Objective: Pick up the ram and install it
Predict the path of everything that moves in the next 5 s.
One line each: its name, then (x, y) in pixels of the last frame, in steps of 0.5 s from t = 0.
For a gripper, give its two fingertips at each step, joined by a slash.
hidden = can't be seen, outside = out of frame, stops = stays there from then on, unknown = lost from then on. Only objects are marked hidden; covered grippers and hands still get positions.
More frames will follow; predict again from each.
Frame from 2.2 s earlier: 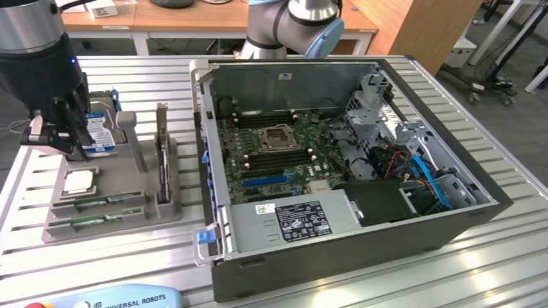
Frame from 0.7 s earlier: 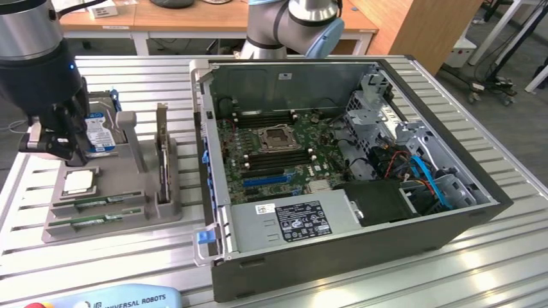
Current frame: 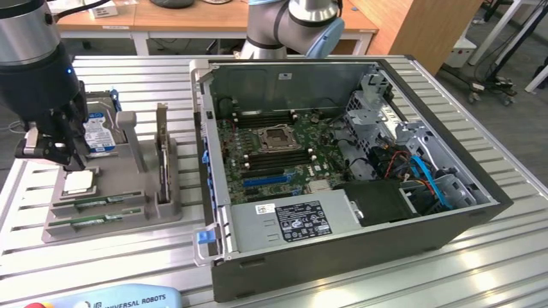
black two-finger gripper: (70, 170)/(80, 163) (70, 170)/(80, 163) (70, 171)/(80, 163) (71, 171)/(81, 163) (73, 173)/(82, 165) (75, 175)/(83, 168) (77, 178)/(85, 170) (78, 180)/(85, 172) (78, 183)/(86, 174) (79, 185)/(86, 176) (78, 189)/(86, 181)

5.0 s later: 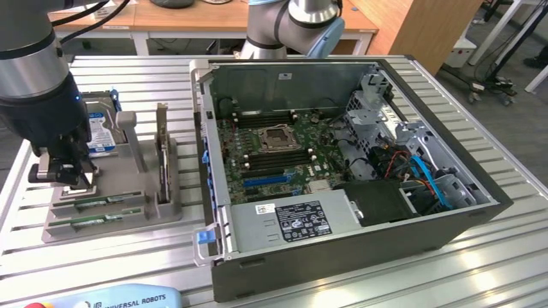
black two-finger gripper: (78, 189)/(86, 181) (77, 191)/(85, 182) (78, 193)/(86, 184) (81, 196)/(88, 187) (82, 198)/(90, 189) (84, 200)/(91, 191) (84, 201)/(91, 192) stops

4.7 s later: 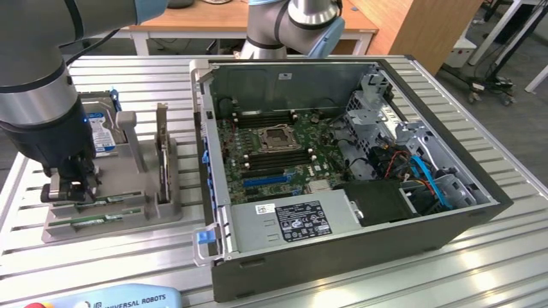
black two-finger gripper: (86, 204)/(92, 194) (87, 205)/(93, 196) (88, 207)/(93, 198) (87, 210)/(93, 200) (88, 211)/(93, 202) (89, 213)/(94, 203) (90, 214)/(95, 205) (92, 216)/(97, 207) (93, 219)/(98, 209) stops

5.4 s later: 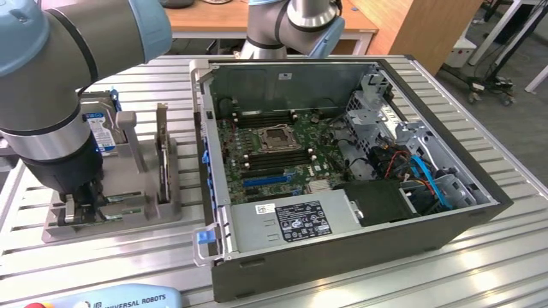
black two-finger gripper: (96, 222)/(100, 213) (105, 220)/(108, 211) (110, 219)/(112, 210) (108, 220)/(111, 210) (108, 220)/(110, 211) stops

